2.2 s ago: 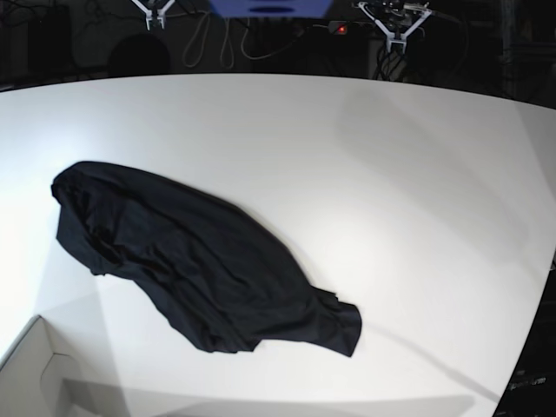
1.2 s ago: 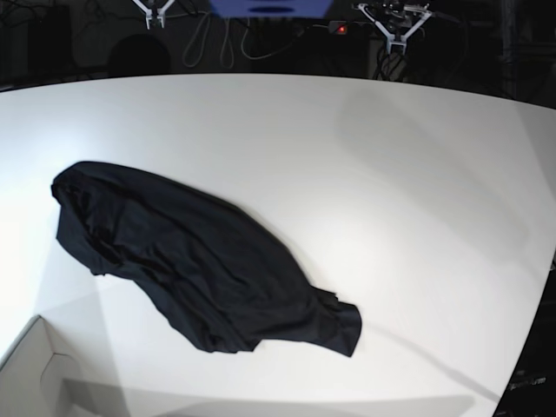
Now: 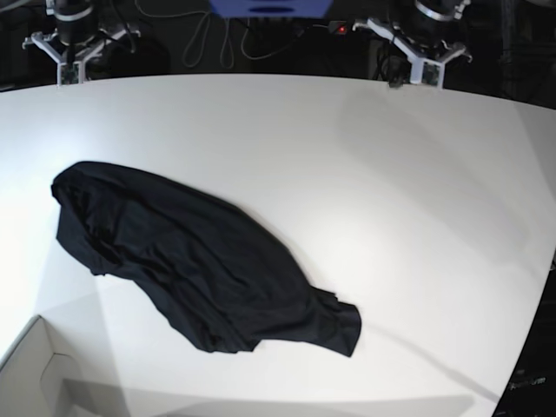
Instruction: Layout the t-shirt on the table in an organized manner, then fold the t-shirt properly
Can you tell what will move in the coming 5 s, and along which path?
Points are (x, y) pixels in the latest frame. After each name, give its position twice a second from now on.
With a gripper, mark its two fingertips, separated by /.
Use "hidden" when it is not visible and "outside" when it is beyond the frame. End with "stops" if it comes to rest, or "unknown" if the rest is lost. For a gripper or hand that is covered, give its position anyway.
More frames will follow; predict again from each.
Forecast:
black t-shirt: (200, 260) (200, 260) (200, 260) (200, 260) (200, 260) (201, 260) (225, 256) (289, 226) (304, 219) stops
robot's left gripper: (389, 85)/(389, 85) (378, 215)/(356, 213) (369, 279)/(337, 281) (358, 295)/(328, 299) (335, 300)/(304, 299) (321, 292)/(320, 292) (386, 266)/(386, 266) (510, 196)/(510, 196) (508, 174)/(508, 175) (503, 168)/(503, 168) (500, 166)/(500, 166)
robot's right gripper: (89, 75)/(87, 75) (100, 123)/(86, 121) (100, 123)/(77, 121) (90, 114)/(67, 111) (87, 112)/(65, 110) (88, 109)/(65, 106) (90, 117)/(67, 114) (89, 130)/(66, 127) (148, 157)/(117, 158) (193, 213)/(154, 216) (205, 225)/(176, 229)

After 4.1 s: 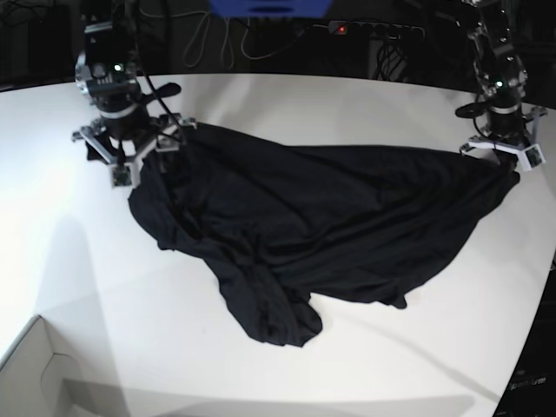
black t-shirt: (304, 219) (304, 219) (304, 219) (300, 223) (289, 233) (291, 223) (291, 218) (291, 218) (291, 218) (298, 226) (296, 241)
robot's left gripper: (506, 171)/(506, 171) (504, 168)/(503, 168) (500, 166)/(500, 166) (508, 181)/(507, 181) (510, 206)/(509, 206) (512, 182)/(502, 188) (493, 267)/(477, 279) (434, 286)/(417, 294) (424, 280)/(424, 280) (487, 334)/(486, 335) (505, 352)/(504, 353)
robot's right gripper: (165, 166)/(128, 168) (194, 213)/(156, 216) (203, 228)/(175, 232) (121, 270)/(119, 270) (92, 287)/(90, 287) (70, 242)/(68, 242) (74, 214)/(72, 214) (75, 208)/(73, 208) (75, 208)/(73, 208) (67, 229)/(65, 229) (44, 248)/(42, 247)

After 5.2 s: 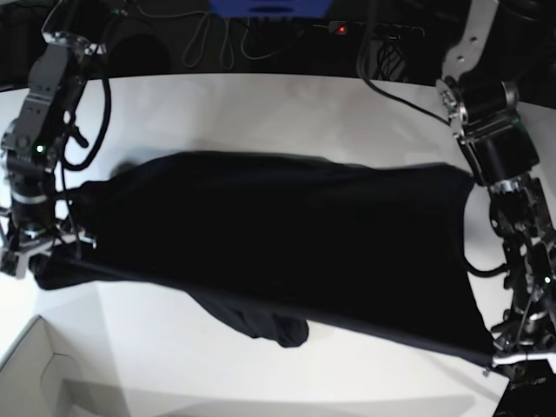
black t-shirt: (293, 248) (314, 259) (313, 259) (305, 256) (298, 253) (292, 251) (292, 251) (310, 287) (285, 353) (276, 337) (297, 271)
robot's left gripper: (512, 375)/(511, 376) (511, 413)/(510, 414) (514, 381)/(513, 382) (516, 350)/(515, 351) (512, 319)/(511, 320) (509, 288)/(508, 289) (506, 272)/(505, 272) (537, 356)/(536, 357) outside outside (529, 253)/(529, 254)
robot's right gripper: (40, 267)/(38, 267) (85, 322)/(83, 321) (132, 327)/(118, 327) (119, 297)/(101, 297) (120, 280)/(103, 280) (136, 318)/(110, 314) (162, 297)/(141, 294) (111, 399)/(108, 398) outside outside (123, 220)/(120, 221)

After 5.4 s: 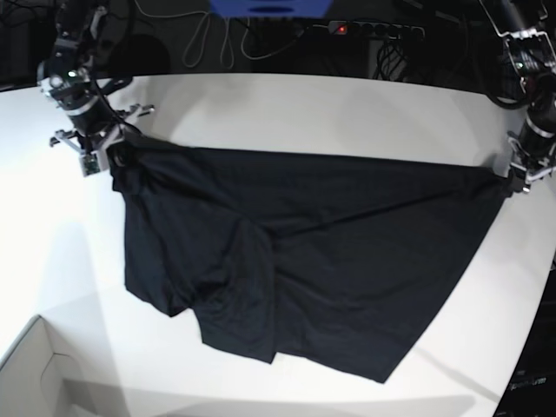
black t-shirt: (301, 244) (296, 234) (292, 224) (292, 224) (292, 224) (292, 222) (290, 214) (288, 207) stops
robot's left gripper: (518, 191)/(518, 192) (516, 170)/(516, 171) (503, 167)/(502, 168) (503, 166)/(503, 167) (502, 166)/(502, 167) (502, 170)/(502, 171) (501, 193)/(501, 193) (503, 216)/(503, 217) (505, 210)/(505, 224) (438, 286)/(423, 305) (263, 278)/(228, 267)
robot's right gripper: (124, 161)/(121, 162) (101, 144)/(86, 147) (62, 194)/(43, 193) (185, 266)/(158, 274) (210, 278)/(185, 284) (187, 300)/(187, 301) (248, 186)/(247, 187) (314, 73)/(314, 74) (299, 63)/(287, 87) (226, 134)/(203, 151) (133, 168)/(108, 176)

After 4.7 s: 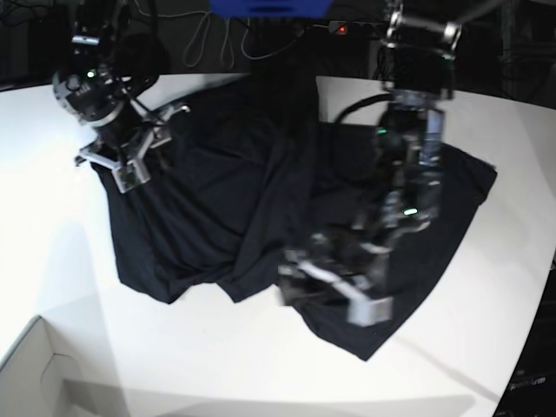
black t-shirt: (288, 207) (288, 207) (288, 207) (288, 205) (291, 201) (295, 199) (294, 200) (294, 201) (294, 204) (296, 202) (319, 185)
robot's left gripper: (322, 294)/(290, 299) (284, 268)/(251, 256) (254, 255)/(232, 244) (321, 288)/(320, 288) (507, 173)/(507, 174) (517, 152)/(516, 153) (533, 162)/(523, 177) outside/(546, 227) (538, 205)/(526, 223) (519, 221)/(508, 238) (504, 231)/(493, 248)
robot's right gripper: (174, 164)/(149, 175) (123, 166)/(98, 173) (126, 162)/(102, 168) (128, 177)/(104, 182) (139, 204)/(115, 209) (184, 217)/(161, 226) (172, 262)/(145, 272) (191, 298)/(167, 306) (164, 295)/(150, 297) (174, 273)/(172, 274) (252, 175)/(249, 177)

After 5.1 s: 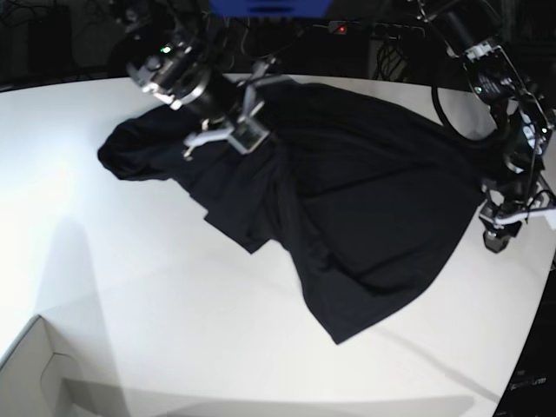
black t-shirt: (325, 181) (325, 179) (325, 178) (325, 179) (324, 182) (325, 187) (326, 192) stops
robot's left gripper: (503, 233)/(493, 250) (491, 221)/(481, 238) (505, 206)/(495, 223) (505, 205)/(495, 222) (509, 194)/(497, 210) (511, 183)/(498, 198) (514, 184)/(501, 199) (514, 185)/(501, 200) (514, 200)/(502, 216) (515, 216)/(503, 232) (515, 216)/(503, 232)
robot's right gripper: (276, 140)/(274, 143) (268, 138)/(242, 166) (228, 219)/(203, 237) (239, 206)/(221, 218) (222, 271)/(220, 272) (257, 415)/outside outside outside (271, 293)/(244, 322) (238, 145)/(211, 170) (241, 133)/(222, 152)

